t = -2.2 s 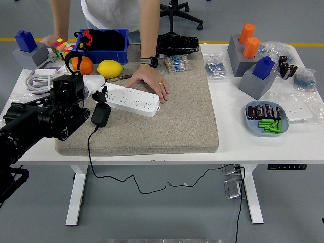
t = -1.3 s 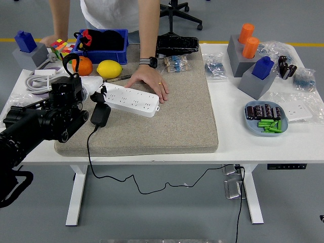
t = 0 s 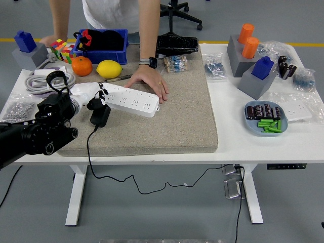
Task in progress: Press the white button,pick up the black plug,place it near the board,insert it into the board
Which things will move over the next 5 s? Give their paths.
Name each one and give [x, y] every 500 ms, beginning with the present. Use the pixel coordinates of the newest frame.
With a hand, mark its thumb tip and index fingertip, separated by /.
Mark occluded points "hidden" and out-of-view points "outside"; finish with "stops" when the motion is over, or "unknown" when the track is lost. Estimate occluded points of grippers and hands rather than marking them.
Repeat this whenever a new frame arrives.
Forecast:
left robot hand: [102, 92]/[108, 94] [95, 82]/[101, 84] [93, 81]/[97, 77] [106, 90]/[92, 72] [111, 102]/[92, 85] [115, 116]/[95, 96] [113, 120]/[95, 101] [113, 122]/[96, 104] [113, 123]/[97, 105] [114, 122]/[98, 105] [113, 119]/[98, 105]
human hand on the right: [125, 87]/[161, 102] [127, 88]/[160, 102] [130, 88]/[160, 102] stops

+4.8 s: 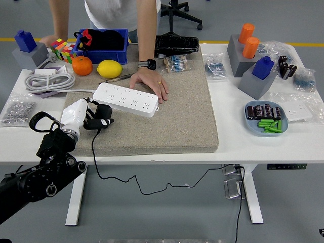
black plug: [103, 116] [102, 114] [103, 112] [104, 102] [105, 98] [108, 98] [107, 98] [106, 98] [107, 98] [106, 99] [105, 101]
left robot hand: [114, 120]/[99, 105] [111, 116]/[98, 105] [112, 115]/[99, 103] [112, 106]/[99, 93] [113, 101]/[100, 88] [116, 102]/[104, 88] [115, 101]/[103, 88] [115, 101]/[102, 88] [115, 102]/[102, 88] [113, 103]/[101, 90] [113, 105]/[101, 91]
human hand on the right: [131, 89]/[161, 103] [131, 89]/[161, 103] [131, 89]/[161, 103] [131, 89]/[161, 103] [131, 89]/[160, 103] [125, 87]/[157, 98] stops

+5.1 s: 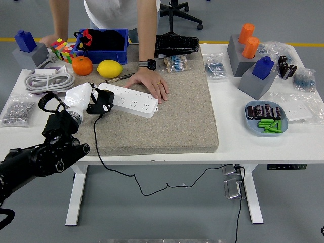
left robot hand: [113, 105]/[100, 92] [115, 104]/[102, 90] [113, 106]/[100, 92] [115, 106]/[102, 93] [115, 107]/[101, 94] [116, 108]/[103, 91] [116, 108]/[102, 90] [119, 104]/[103, 84] [124, 100]/[104, 81] [127, 97]/[107, 79] [125, 92]/[105, 74]

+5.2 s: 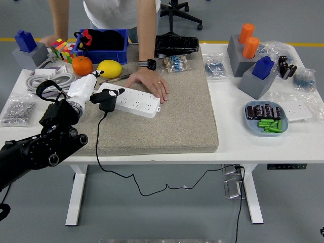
left robot hand: [125, 90]/[104, 72] [119, 80]/[97, 56] [105, 94]/[108, 74] [106, 102]/[110, 89] [105, 108]/[105, 91] [106, 108]/[107, 91] [108, 107]/[110, 90] [110, 104]/[112, 88] [109, 102]/[113, 88] [111, 107]/[115, 91] [111, 116]/[112, 95]

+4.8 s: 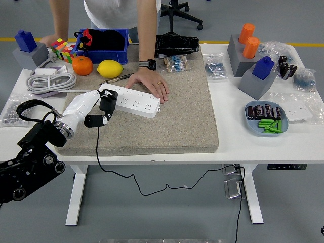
left robot hand: [110, 114]/[112, 95] [114, 118]/[112, 96] [112, 116]/[111, 92] [112, 115]/[110, 91] [113, 111]/[115, 86] [111, 112]/[114, 86] [113, 113]/[113, 88] [116, 112]/[115, 88] [117, 109]/[117, 87] [117, 105]/[116, 83] [120, 97]/[118, 73]

